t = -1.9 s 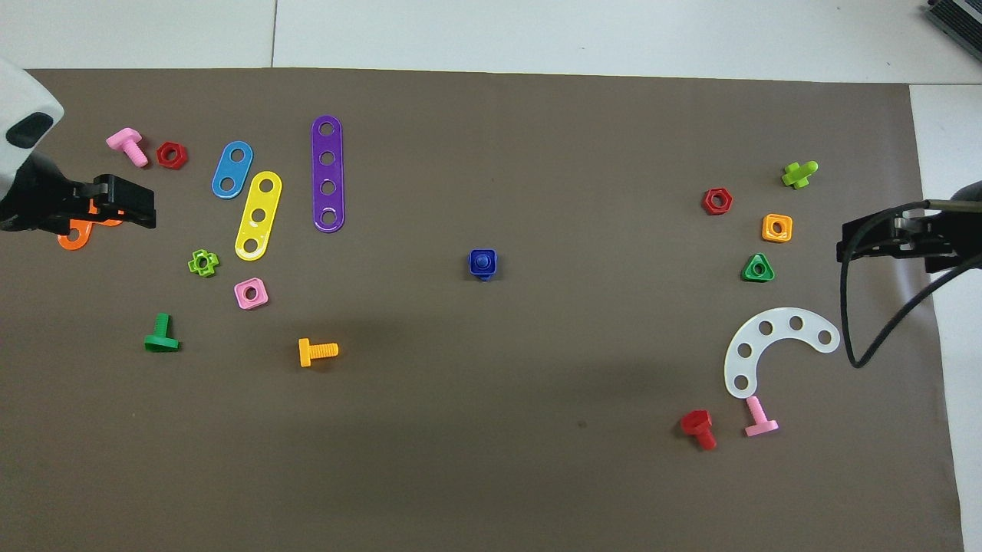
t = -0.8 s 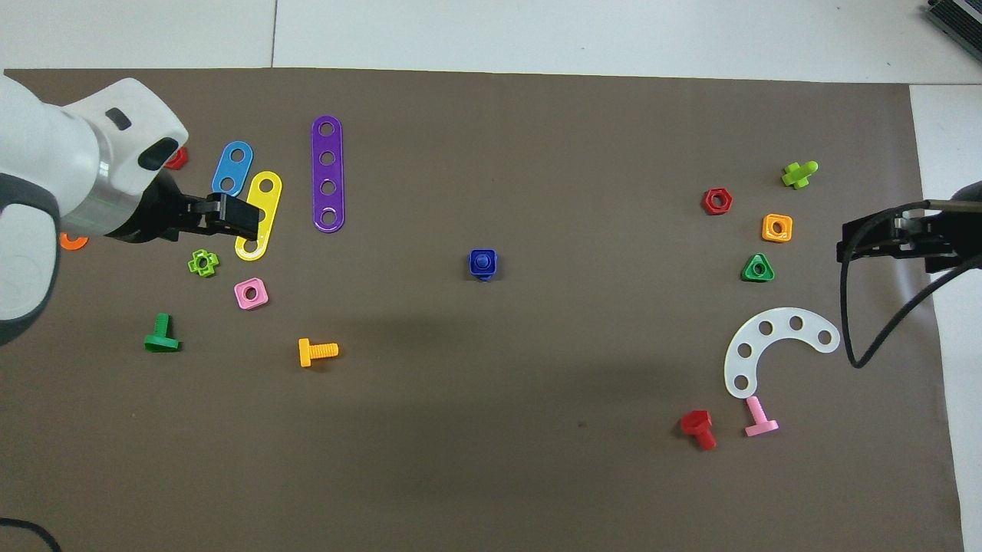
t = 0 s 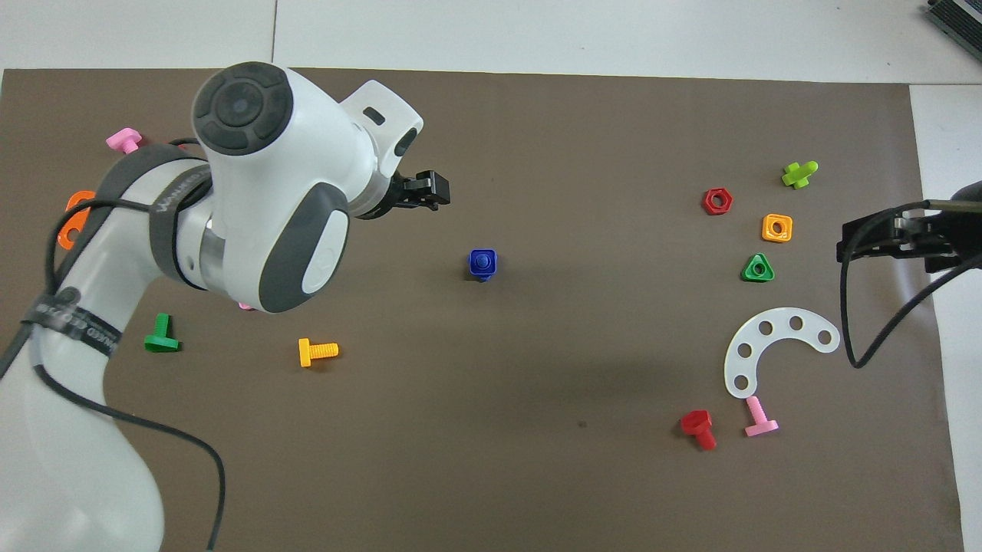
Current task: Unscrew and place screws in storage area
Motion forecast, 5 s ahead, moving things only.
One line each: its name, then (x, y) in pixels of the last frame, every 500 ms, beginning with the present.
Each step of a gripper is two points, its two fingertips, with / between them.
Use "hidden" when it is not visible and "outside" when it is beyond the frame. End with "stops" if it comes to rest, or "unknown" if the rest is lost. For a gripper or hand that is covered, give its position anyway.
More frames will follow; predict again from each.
blue square nut: (482, 262) (482, 262) (482, 262) (482, 262) (482, 262) (482, 262) hidden hidden hidden (394, 210) (328, 227)
robot's left gripper: (434, 199)/(371, 206) (493, 214)/(437, 219) (503, 236)/(450, 238) (507, 252)/(459, 252) (502, 256)/(460, 257) (499, 258)/(463, 258) (496, 261)/(466, 261) (494, 259)/(468, 259) (492, 249)/(464, 250) (428, 213)/(400, 217) (327, 218)/(299, 220)

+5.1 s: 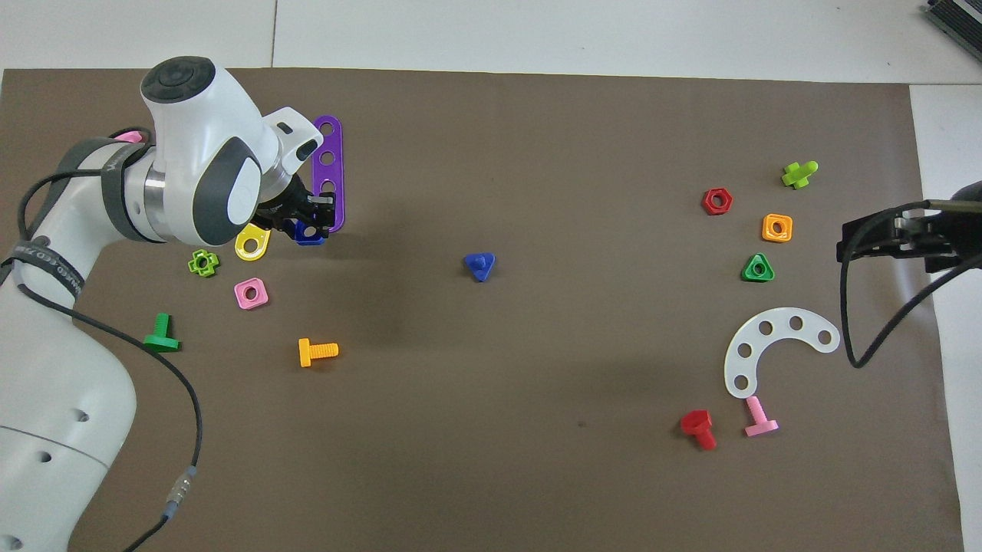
blue square nut: (308, 232) (321, 255) stops
blue triangular-head screw: (480, 267) (480, 267) (480, 267) (480, 267) hidden hidden hidden hidden hidden (650, 222) (699, 255)
robot's left gripper: (323, 230)/(296, 232) (340, 250)/(299, 251) (304, 216)/(247, 220) (185, 211)/(118, 217) (149, 203)/(69, 206) (152, 194)/(72, 197) (156, 204)/(77, 206) (152, 204)/(73, 207) stops
robot's right gripper: (928, 262)/(844, 253) (911, 255)/(828, 247) (720, 256)/(649, 252) (537, 258)/(479, 254) (499, 265)/(454, 264) (500, 257)/(465, 257) (496, 256)/(471, 256) (489, 256)/(478, 256) (536, 222)/(525, 222) (689, 202)/(677, 202) (716, 244)/(705, 244)

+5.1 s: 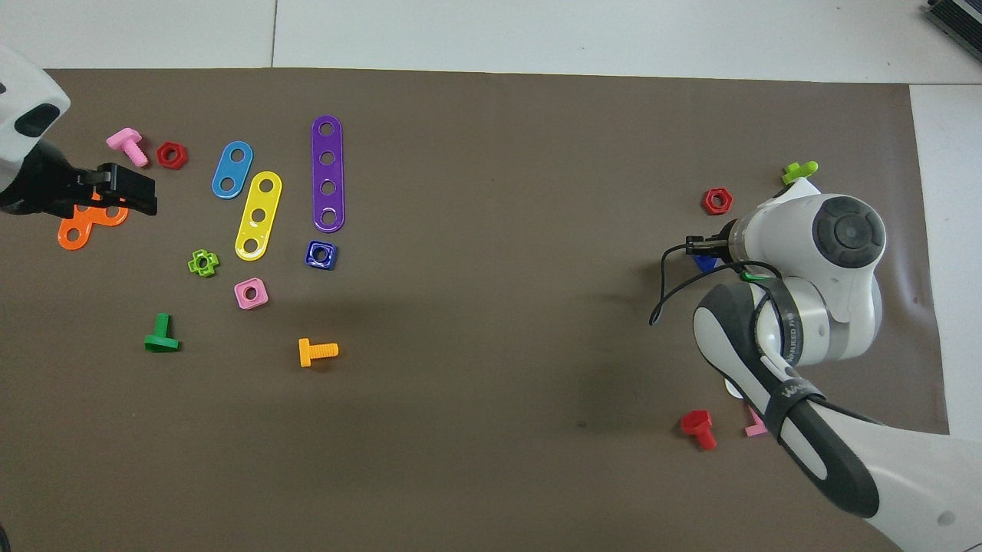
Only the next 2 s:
robot's right gripper: (715, 248)/(704, 248) (730, 255)/(702, 254) (805, 207)/(739, 204) (940, 254)/(858, 240) (966, 273)/(879, 258)

